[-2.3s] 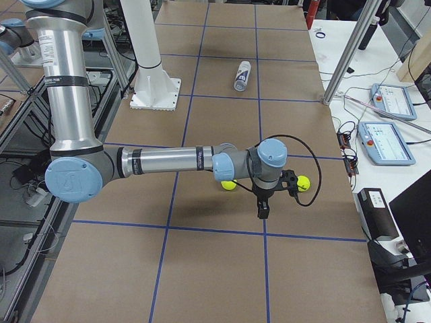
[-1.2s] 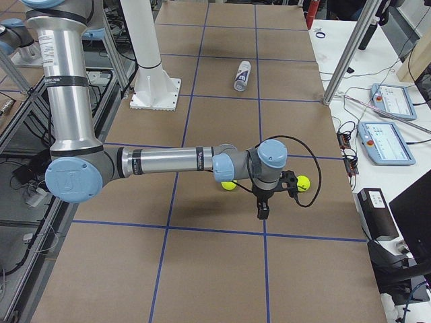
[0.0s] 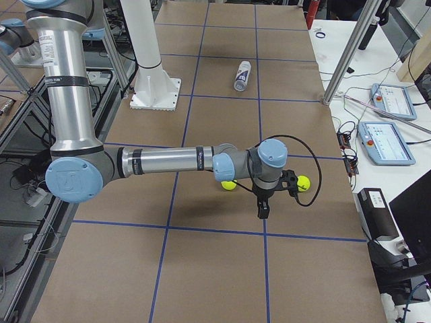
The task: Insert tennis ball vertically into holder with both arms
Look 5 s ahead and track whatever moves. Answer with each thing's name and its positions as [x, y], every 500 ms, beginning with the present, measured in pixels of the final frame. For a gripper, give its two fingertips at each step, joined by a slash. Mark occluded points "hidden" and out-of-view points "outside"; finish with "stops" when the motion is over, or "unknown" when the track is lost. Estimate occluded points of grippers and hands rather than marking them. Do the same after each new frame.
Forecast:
robot's left gripper: outside outside/[253, 4] [257, 1]/[252, 4] [258, 3]/[254, 6] [257, 13]/[255, 15] [259, 30]/[253, 34] [256, 44]/[247, 48] [256, 54]/[244, 57] [256, 60]/[242, 64] [250, 67]/[235, 69] [247, 71]/[233, 72]
robot's right gripper: [258, 194]/[261, 216] [258, 194]/[261, 215] [257, 194]/[260, 215] [257, 194]/[260, 215] [257, 194]/[259, 215] [256, 195]/[258, 216] [255, 195]/[257, 217] [254, 194]/[256, 216] [253, 194]/[255, 216] [251, 195]/[253, 217] [248, 197]/[249, 218]

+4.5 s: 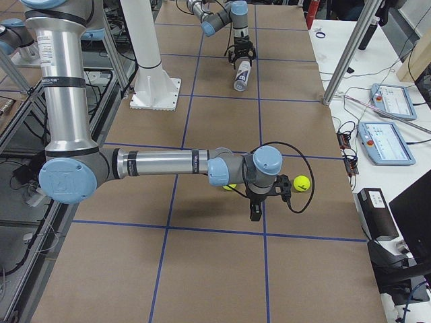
clear tennis ball can: [242, 75] [242, 75] [242, 75] [242, 75] [242, 75] [243, 75] [243, 75] [243, 75] [246, 74] [249, 73] [252, 72]
robot's left gripper: [250, 67]/[235, 69] [247, 71]/[233, 72] [246, 76]/[232, 76] [245, 80]/[231, 79] [246, 82]/[232, 82] [246, 85]/[232, 84] [247, 85]/[233, 85] [247, 87]/[233, 87] [247, 87]/[235, 87] [254, 81]/[241, 83] [262, 74]/[249, 80]

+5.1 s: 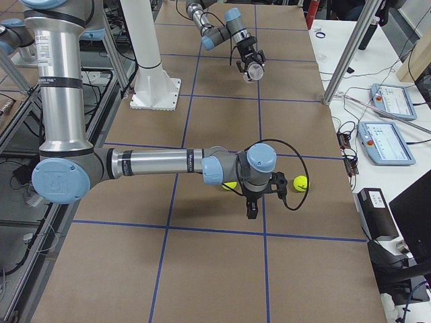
clear tennis ball can: [253, 72] [253, 73] [253, 75] [247, 79] stops
robot's left gripper: [263, 73]/[251, 79] [267, 62]/[257, 69] [261, 62]/[251, 68] [255, 65]/[245, 70] stops
robot's right gripper: [248, 193]/[250, 214] [250, 184]/[253, 205] [253, 175]/[256, 195] [250, 161]/[253, 181] [239, 161]/[241, 179] [232, 164]/[234, 181] [229, 164]/[232, 181] [228, 167]/[231, 183] [227, 173]/[231, 189] stops

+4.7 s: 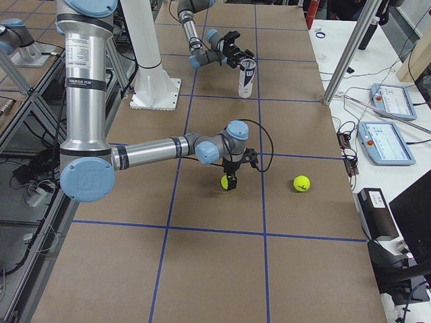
yellow tennis ball: [229, 182] [230, 179] [230, 175] [232, 168] [238, 150] [243, 132] [245, 122] [246, 115] stops
robot's right gripper: [226, 173]/[230, 189] [226, 175]/[231, 190] [227, 176]/[230, 188] [231, 164]/[234, 175] [240, 138]/[241, 149] [244, 125]/[244, 136] [246, 118]/[245, 129] [247, 110]/[246, 121] stops

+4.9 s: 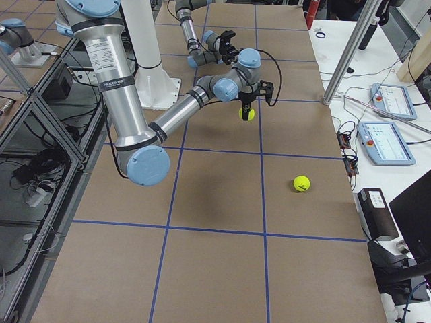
yellow tennis ball: [246, 114] [246, 108] [245, 103] [245, 95] [245, 79] [246, 71] [247, 64] stops
robot's right gripper: [247, 109]/[246, 120] [247, 109]/[246, 120] [247, 106]/[245, 117] [245, 90]/[243, 101] [244, 74]/[241, 85] [246, 64]/[243, 74] [248, 60]/[245, 70] stops

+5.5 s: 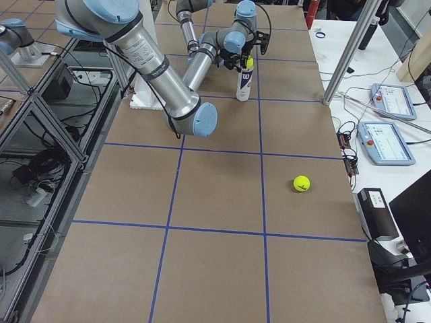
yellow tennis ball: [246, 62] [243, 91] stops
yellow tennis ball with black logo: [302, 184] [302, 184] [302, 184] [302, 184] [302, 184] [302, 184] [302, 183] [303, 182] [304, 179] [294, 149] [285, 119]
robot's right gripper: [247, 58]/[244, 68] [248, 56]/[244, 69] [254, 68]/[250, 82] [278, 106]/[277, 121] [302, 151]/[304, 167] [304, 166]/[306, 182] [301, 174]/[304, 189] [300, 178]/[304, 192] [303, 175]/[306, 186] [305, 145]/[307, 155] [288, 112]/[287, 122]

